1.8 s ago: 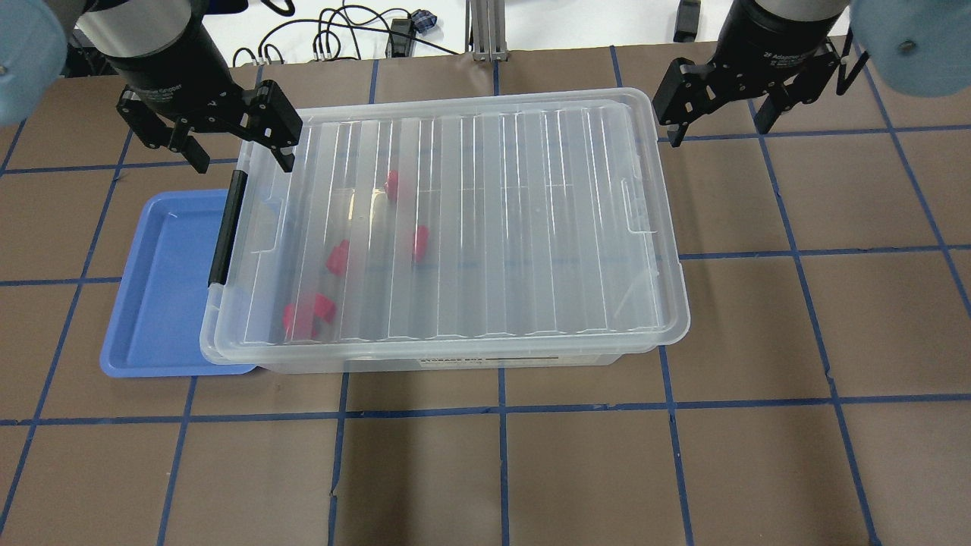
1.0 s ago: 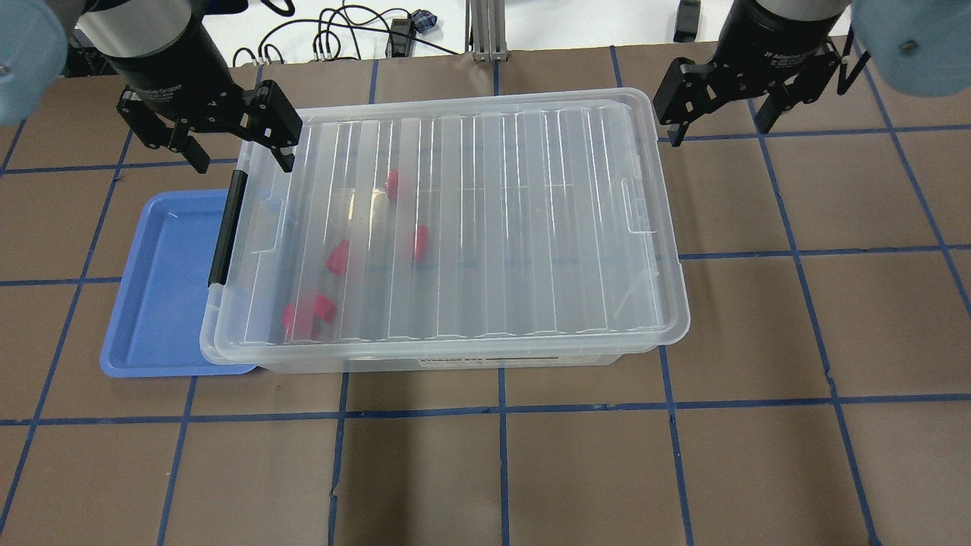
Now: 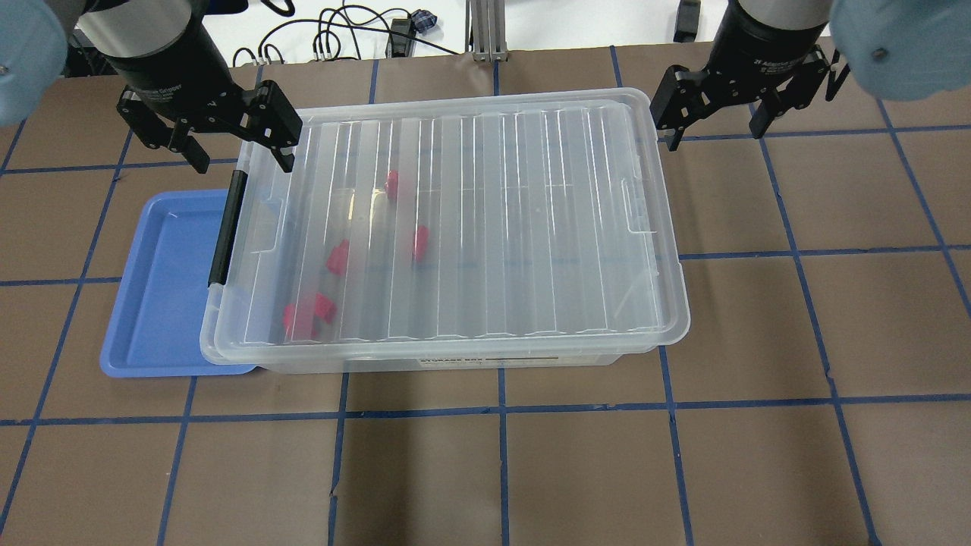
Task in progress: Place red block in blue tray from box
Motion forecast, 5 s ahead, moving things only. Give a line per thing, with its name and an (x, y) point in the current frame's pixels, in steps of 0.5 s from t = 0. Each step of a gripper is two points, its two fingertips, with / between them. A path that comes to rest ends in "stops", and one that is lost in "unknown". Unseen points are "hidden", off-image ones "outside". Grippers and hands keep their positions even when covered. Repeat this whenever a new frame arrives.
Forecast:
clear plastic box lid: (448, 221) (448, 221) (461, 221) (490, 219) (541, 216) (589, 214) (598, 214) stops
robot's left gripper: (210, 167)/(287, 166) (211, 167)/(288, 165) (210, 167)/(288, 166) (211, 167)/(288, 165) (211, 168)/(288, 166) (210, 168)/(288, 166) (214, 169)/(290, 167) (251, 185)/(317, 187) (287, 222)/(342, 229) (307, 233)/(358, 239) (308, 238)/(358, 243)
robot's right gripper: (674, 141)/(752, 131) (650, 183)/(717, 174) (652, 199)/(715, 190) (696, 191)/(762, 179) (756, 185)/(826, 172) (794, 184)/(867, 173) (788, 177)/(862, 167) (732, 143)/(809, 138) (685, 131)/(766, 138) stops

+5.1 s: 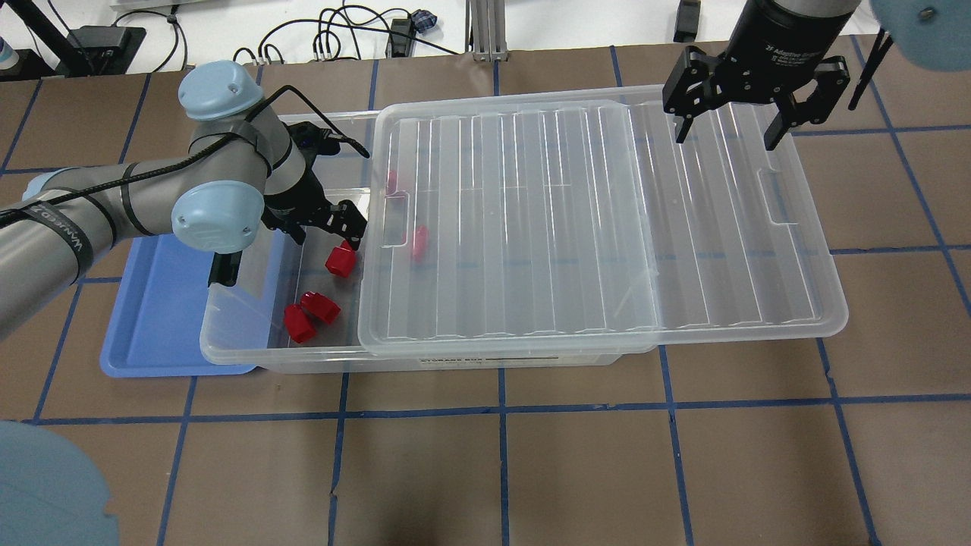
clear plastic box lid: (598, 214) (598, 214) (598, 214) (598, 214) (598, 214) (598, 214) (598, 214) (592, 214) (565, 215) (509, 218) (462, 220)
red block: (341, 258) (341, 258) (334, 243) (320, 216) (306, 189) (255, 175) (199, 183) (187, 215) (194, 241) (200, 250) (200, 250)
robot's left gripper: (306, 240)/(356, 245) (308, 253)/(356, 256) (322, 267)/(353, 269) (326, 245)/(343, 247) (304, 206)/(323, 207) (242, 178)/(262, 178) (173, 203)/(190, 204) (171, 240)/(186, 243) (165, 239)/(190, 244) (134, 170)/(182, 181) (186, 119)/(253, 128)
robot's right gripper: (682, 136)/(764, 143) (684, 135)/(765, 142) (683, 135)/(765, 142) (683, 135)/(765, 142) (705, 135)/(787, 138) (836, 156)/(916, 156) (848, 197)/(918, 193) (819, 209)/(884, 206) (784, 205)/(849, 203) (725, 204)/(789, 201) (684, 208)/(746, 202)

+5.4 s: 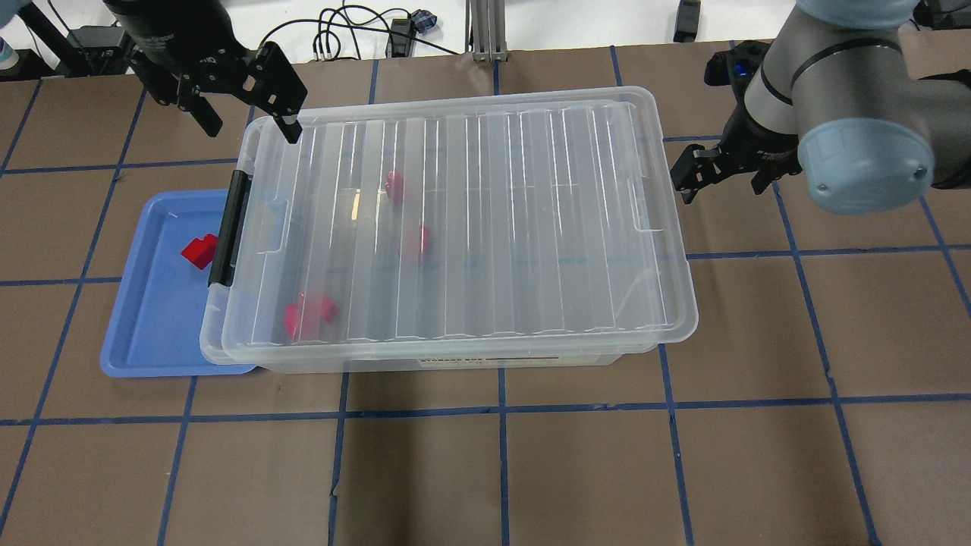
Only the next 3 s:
robot's left gripper: (220, 130)/(293, 136) (215, 148)/(289, 154) (206, 152)/(282, 158) stops
robot's right gripper: (689, 195)/(753, 188) (699, 137)/(776, 131) (652, 130)/(732, 123) stops

